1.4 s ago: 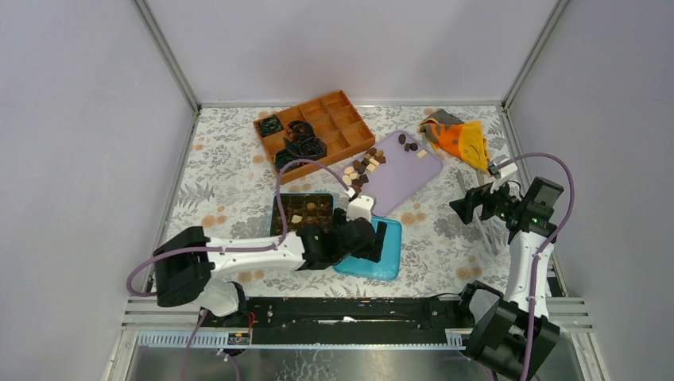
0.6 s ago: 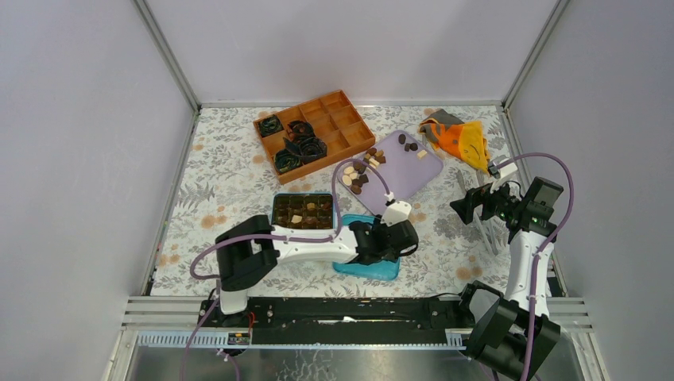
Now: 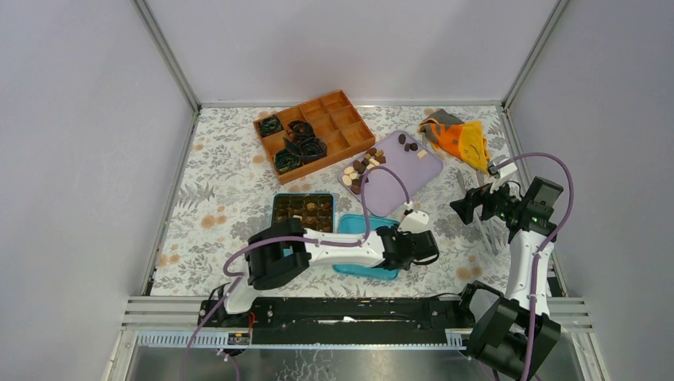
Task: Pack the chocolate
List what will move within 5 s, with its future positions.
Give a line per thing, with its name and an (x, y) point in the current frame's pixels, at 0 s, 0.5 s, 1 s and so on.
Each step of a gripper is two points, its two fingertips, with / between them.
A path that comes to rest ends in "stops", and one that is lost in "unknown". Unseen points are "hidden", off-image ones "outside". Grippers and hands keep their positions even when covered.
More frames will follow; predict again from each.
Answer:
blue tin lid: (368, 247) (370, 245) (372, 242) (375, 240) (373, 236) (377, 235) (384, 236) (390, 238) (395, 226) (402, 218) (404, 214)
robot's left gripper: (390, 250)/(400, 254) (394, 256)/(396, 257) (391, 263)/(391, 263) (387, 262)/(387, 262) (374, 254)/(374, 254) (376, 256)/(376, 256) (383, 252)/(383, 252) (380, 226)/(381, 228) (333, 196)/(351, 208) (319, 218)/(329, 220) (321, 226)/(333, 228)
robot's right gripper: (451, 203)/(474, 190) (451, 203)/(474, 190) (451, 203)/(474, 190) (445, 211)/(465, 193) (431, 233)/(444, 205) (416, 241)/(421, 210) (408, 242)/(408, 224) (408, 236)/(408, 233) (418, 223)/(418, 220) (424, 217)/(425, 215) (425, 217)/(426, 215)

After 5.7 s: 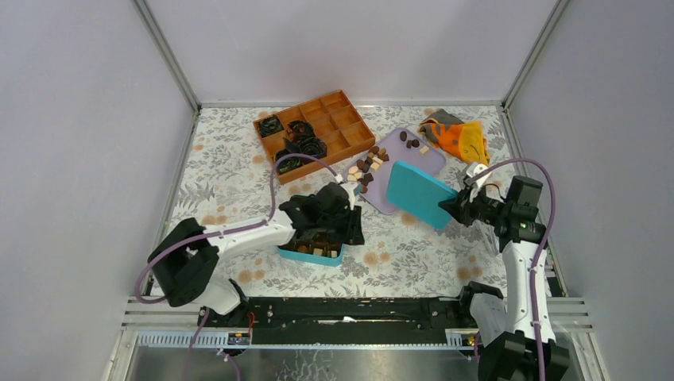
blue tin lid: (422, 196) (434, 180) (435, 179) (435, 179) (434, 179) (432, 182) (416, 184) (371, 214) (351, 231) (350, 237) (351, 238)
blue tin box of chocolates: (314, 232) (315, 232) (317, 233) (320, 236) (327, 240) (352, 243) stops
robot's left gripper: (355, 239)/(363, 241) (387, 239)/(395, 242) (329, 219)/(351, 227) (334, 239)/(350, 242) (357, 248)/(368, 250) (386, 239)/(396, 242) (326, 208)/(345, 223) (316, 217)/(336, 228) (300, 223)/(322, 228) (290, 227)/(313, 229) (295, 234)/(314, 235)
robot's right gripper: (440, 203)/(441, 201) (451, 190)/(453, 189) (451, 190)/(453, 189) (451, 190)/(453, 188) (452, 190)/(454, 188) (449, 192)/(451, 191) (436, 191)/(437, 190) (391, 212)/(392, 211) (369, 226)/(369, 225) stops

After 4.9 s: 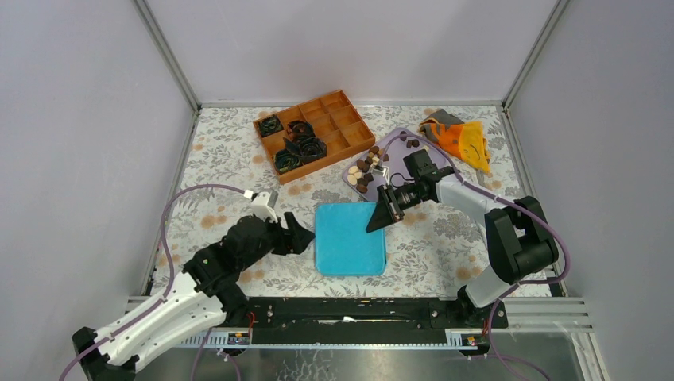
blue tin lid: (351, 239) (352, 235) (355, 235) (357, 235) (361, 232) (366, 226) (369, 223) (366, 224) (363, 221) (363, 217) (366, 215)
blue tin box of chocolates: (353, 243) (354, 241) (355, 240) (357, 240) (361, 238) (369, 236) stops
robot's left gripper: (294, 233)/(313, 234) (302, 240)/(319, 241) (312, 244)/(328, 245) (314, 245)/(330, 248) (314, 244)/(331, 247) (320, 242)/(335, 245) (324, 238)/(342, 242) (330, 230)/(347, 233) (329, 218)/(345, 220) (335, 212)/(341, 213) (345, 211)/(345, 211)
robot's right gripper: (367, 230)/(368, 230) (370, 226)/(370, 226) (373, 225)/(373, 226) (376, 228)/(379, 228) (379, 224)/(385, 224) (381, 220)/(388, 219) (384, 216)/(392, 216) (385, 215)/(389, 216) (382, 213)/(383, 213) (385, 210)/(385, 210) (391, 218)/(389, 213)

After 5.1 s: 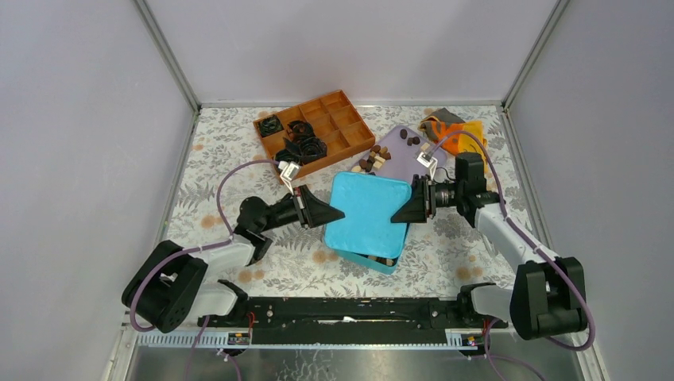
blue tin lid: (368, 215) (380, 205) (392, 195) (402, 187) (406, 186) (405, 186) (396, 192) (384, 204) (361, 217) (349, 221) (347, 221)
blue tin box of chocolates: (373, 236) (373, 236) (373, 236) (373, 236) (368, 236) (356, 236) (350, 230) stops
robot's left gripper: (344, 209)/(344, 209) (344, 204)/(344, 204) (337, 201)/(340, 203) (333, 211)/(345, 213) (342, 215)/(346, 215) (327, 220)/(327, 220) (317, 222)/(317, 222) (300, 223)/(323, 218) (298, 220)/(319, 220) (299, 223)/(320, 222) (300, 225)/(319, 224)
robot's right gripper: (391, 219)/(390, 214) (392, 209)/(392, 207) (405, 203)/(405, 202) (424, 192)/(424, 192) (426, 192)/(426, 192) (426, 192)/(426, 192) (417, 197)/(417, 197) (404, 205)/(404, 205) (379, 213)/(379, 213) (367, 214)/(368, 214) (366, 216)/(366, 217)

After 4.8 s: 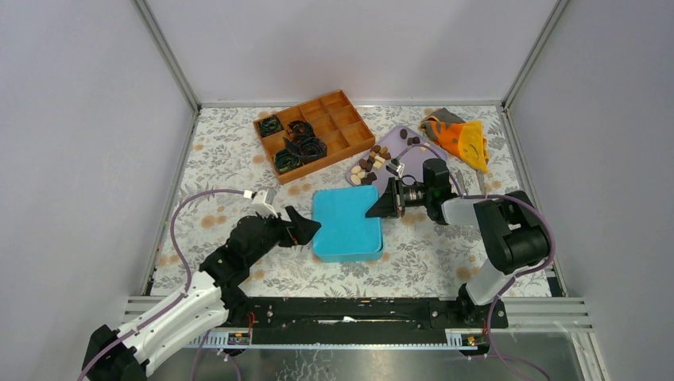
robot's left gripper: (299, 224)/(319, 223) (303, 226)/(321, 225) (306, 228)/(323, 227) (307, 228)/(323, 228) (307, 228)/(322, 228) (311, 232)/(323, 232) (315, 234)/(324, 233) (316, 235)/(325, 235) (317, 233)/(326, 233) (318, 232)/(327, 231) (321, 229)/(330, 229)
robot's right gripper: (366, 215)/(366, 216) (366, 217)/(366, 217) (366, 215)/(366, 215) (367, 213)/(367, 213) (369, 215)/(369, 215) (370, 215)/(371, 216) (373, 216)/(373, 217) (373, 218)/(374, 219) (373, 217)/(375, 219) (377, 214)/(381, 214) (381, 214)/(390, 210)

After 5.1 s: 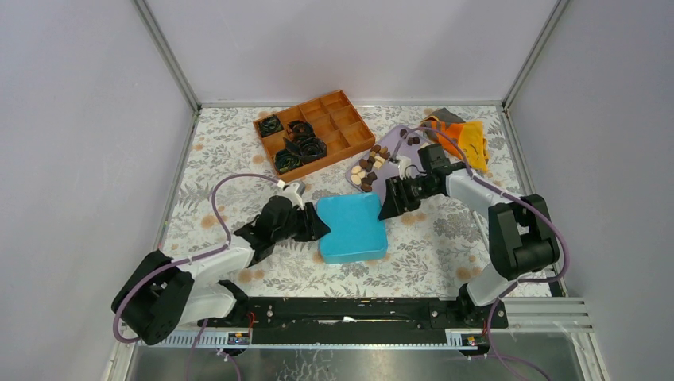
blue tin lid: (352, 225) (353, 226) (353, 226) (354, 225) (355, 226) (356, 227) (357, 227) (357, 229) (373, 241) (389, 242) (389, 242)
blue tin box of chocolates: (353, 228) (353, 229) (353, 229) (354, 229) (355, 229) (356, 230) (357, 230) (357, 234) (373, 246) (388, 245) (388, 245)
robot's left gripper: (321, 229)/(330, 228) (321, 227)/(334, 227) (321, 227)/(333, 227) (322, 226)/(334, 225) (323, 226)/(334, 225) (324, 226)/(335, 225) (326, 226)/(335, 226) (326, 231)/(332, 230) (343, 259)/(351, 259) (339, 234)/(357, 239) (291, 173)/(317, 178)
robot's right gripper: (379, 218)/(389, 214) (379, 224)/(383, 222) (379, 224)/(383, 222) (383, 221)/(392, 216) (383, 228)/(383, 226) (374, 234)/(374, 233) (377, 194)/(377, 192) (378, 209)/(380, 206) (415, 209)/(419, 204) (425, 212)/(434, 202) (460, 165)/(492, 150)

